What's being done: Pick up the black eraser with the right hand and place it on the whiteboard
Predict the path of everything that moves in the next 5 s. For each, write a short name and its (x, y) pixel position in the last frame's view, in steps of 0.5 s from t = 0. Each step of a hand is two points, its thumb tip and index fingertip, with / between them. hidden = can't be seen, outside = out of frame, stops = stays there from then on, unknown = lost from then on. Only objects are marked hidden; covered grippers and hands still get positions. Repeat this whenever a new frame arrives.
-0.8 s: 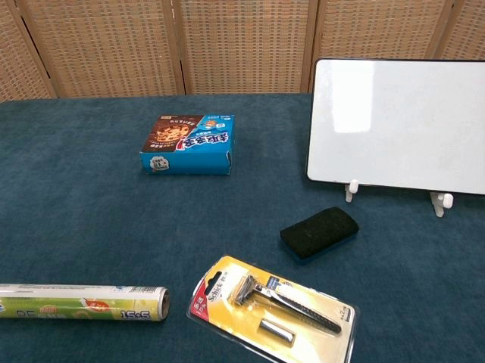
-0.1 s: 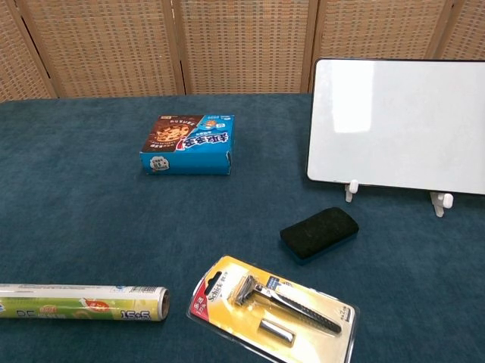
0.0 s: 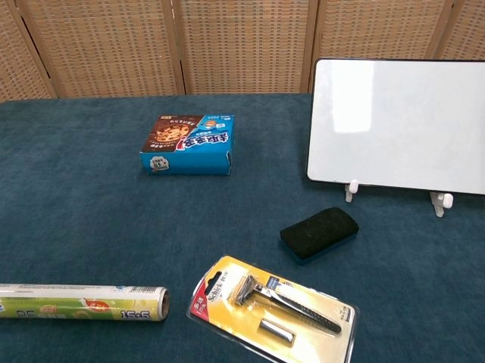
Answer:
silver five-fingered robot hand: outside outside (483, 189)/(464, 104) (450, 212)/(387, 138) (394, 230)/(332, 172) (366, 236)/(315, 187) (354, 239)/(308, 194) (351, 245)/(307, 201) (346, 250)/(305, 208) (339, 253)/(301, 213) (335, 256)/(301, 217)

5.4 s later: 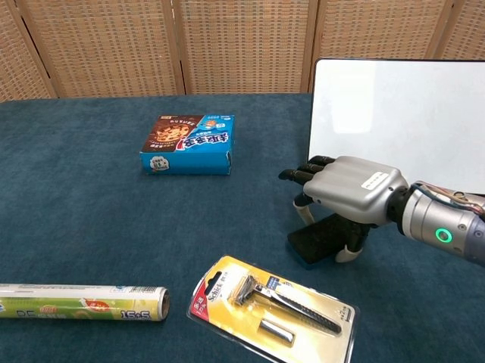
black eraser: (327, 240) (338, 216) (364, 166) (394, 119) (408, 102) (416, 92) (419, 99) (421, 104) (423, 108) stops
silver five-fingered robot hand: (337, 259)/(311, 225) (348, 236)/(324, 201) (373, 188)/(353, 147) (397, 143)/(386, 98) (406, 124)/(402, 84) (410, 114)/(410, 74) (413, 120)/(412, 82) (415, 124)/(415, 88) (425, 132)/(416, 86) (429, 129)/(421, 64) (460, 131)/(457, 42)

